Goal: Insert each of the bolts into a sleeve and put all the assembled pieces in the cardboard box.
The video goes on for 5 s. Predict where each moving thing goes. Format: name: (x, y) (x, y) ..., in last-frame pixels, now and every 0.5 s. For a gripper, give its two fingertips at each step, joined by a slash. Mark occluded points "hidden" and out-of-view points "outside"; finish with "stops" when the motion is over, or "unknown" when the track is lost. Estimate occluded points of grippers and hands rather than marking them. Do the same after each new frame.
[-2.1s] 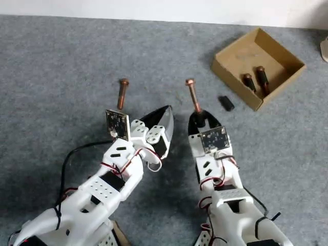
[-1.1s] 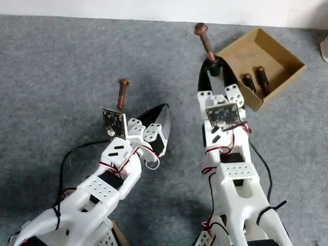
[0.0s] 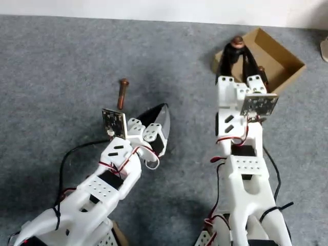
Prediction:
copper bolt: (237, 44) (247, 76) (260, 68) hidden (247, 83) hidden hidden hidden hidden hidden hidden
black sleeve: (235, 53) (245, 82) (258, 71) hidden hidden hidden hidden hidden hidden hidden hidden
left gripper: (165, 104)/(168, 105) (163, 105)/(167, 106) (163, 105)/(167, 106) (163, 105)/(167, 106) (163, 106)/(167, 107) (163, 110)/(167, 111) stops
right gripper: (228, 46)/(244, 48) (238, 80)/(252, 81) (253, 71)/(265, 72) (250, 75)/(263, 76) (247, 71)/(268, 71) (242, 76)/(261, 73) (236, 83)/(255, 77) (230, 94)/(248, 87) (224, 103)/(242, 94) (223, 104)/(240, 95) (222, 105)/(238, 95)

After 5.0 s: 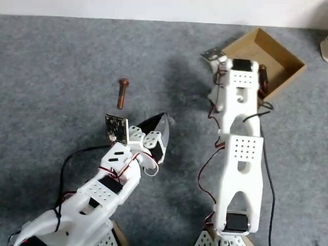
black sleeve: hidden hidden hidden hidden hidden hidden hidden hidden (208, 121) (206, 136) (200, 146)
left gripper: (163, 113)/(167, 114) (163, 113)/(167, 114) (163, 113)/(166, 114) (163, 113)/(166, 114) (163, 113)/(166, 114) (161, 112)/(164, 113) (158, 110)/(161, 111) (153, 110)/(157, 110) (148, 111)/(152, 111) (143, 114)/(149, 115) (122, 132)/(127, 131)
right gripper: (222, 105)/(238, 95) (221, 105)/(237, 95) (221, 104)/(236, 95) (220, 103)/(235, 94) (220, 103)/(234, 93) (221, 105)/(232, 98) (222, 106)/(231, 100) (216, 111)/(225, 107) (206, 121)/(215, 118) (201, 136)/(211, 135) (195, 146)/(205, 145)

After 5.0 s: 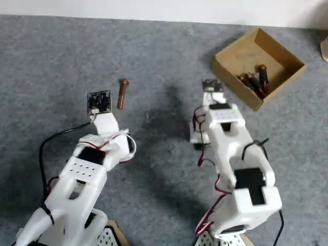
left gripper: (122, 132)/(127, 131) (111, 130)/(116, 130) (115, 116)/(120, 116) (119, 105)/(124, 105) (118, 104)/(125, 109) (116, 104)/(124, 109) (116, 101)/(125, 102) (115, 100)/(126, 101) (116, 95)/(129, 97) (113, 91)/(126, 92) (114, 92)/(127, 94)

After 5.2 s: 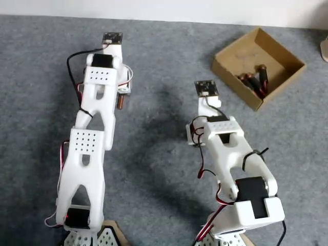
copper bolt: (122, 93) (122, 93) (123, 93) (124, 93) (125, 89) (126, 86) (125, 91) (125, 99) (124, 101) (124, 104) (125, 104)
black sleeve: (198, 144) hidden hidden hidden hidden hidden hidden (179, 149) (182, 138) (185, 128) (187, 119)
left gripper: (115, 92)/(128, 94) (116, 92)/(128, 94) (117, 90)/(128, 92) (121, 90)/(127, 91) (122, 86)/(128, 87) (122, 83)/(129, 84) (122, 88)/(129, 89) (121, 96)/(129, 97) (121, 99)/(128, 100) (120, 101)/(128, 102) (122, 102)/(129, 103)
right gripper: (193, 145)/(203, 143) (192, 139)/(202, 137) (192, 139)/(202, 137) (190, 139)/(200, 137) (182, 140)/(192, 138) (174, 141)/(183, 138) (173, 146)/(183, 145) (174, 149)/(184, 148) (176, 139)/(187, 138) (179, 128)/(191, 128) (181, 119)/(194, 119)

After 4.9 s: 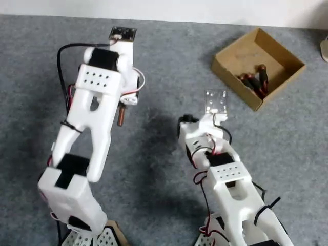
copper bolt: (124, 106) (132, 98) (138, 95) (144, 95) (150, 95) (155, 97) (158, 100) (161, 103) (166, 101) (175, 111) (177, 112)
black sleeve: (188, 119) (187, 118) (174, 126) (168, 130) (168, 130) (168, 130) (168, 130) (169, 129) (175, 124) (181, 120) (182, 121)
left gripper: (120, 104)/(127, 105) (128, 95)/(135, 96) (134, 92)/(141, 92) (140, 92)/(148, 92) (147, 92)/(154, 92) (151, 95)/(159, 94) (154, 98)/(162, 97) (157, 101)/(165, 99) (162, 100)/(171, 99) (172, 109)/(181, 110) (173, 111)/(183, 112)
right gripper: (181, 119)/(194, 119) (180, 118)/(193, 117) (167, 123)/(179, 121) (161, 126)/(172, 122) (161, 126)/(172, 122) (161, 126)/(172, 122) (161, 126)/(172, 122) (162, 125)/(173, 121) (168, 120)/(179, 116) (175, 117)/(186, 113) (176, 117)/(186, 113)

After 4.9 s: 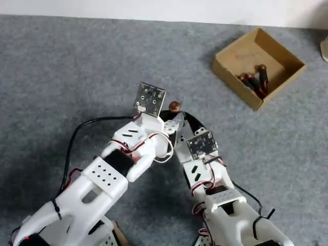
copper bolt: (176, 112) (181, 113) (191, 131) (194, 125) (212, 117) (229, 97) (246, 78) (255, 60) (257, 60) hidden hidden
black sleeve: (181, 120) (185, 121) (190, 137) (193, 130) (207, 124) hidden hidden hidden hidden hidden hidden
left gripper: (173, 111)/(182, 112) (175, 110)/(185, 113) (157, 115)/(191, 119) (144, 108)/(181, 106) (145, 103)/(178, 100) (138, 100)/(171, 96) (131, 97)/(164, 92) (128, 96)/(161, 90) stops
right gripper: (175, 117)/(186, 113) (179, 116)/(190, 112) (183, 135)/(196, 131) (187, 126)/(200, 123) (203, 118)/(217, 119) (221, 100)/(234, 101) (239, 82)/(252, 83) (249, 65)/(262, 66) (250, 65)/(263, 67) (249, 72)/(264, 73) (248, 75)/(266, 76)

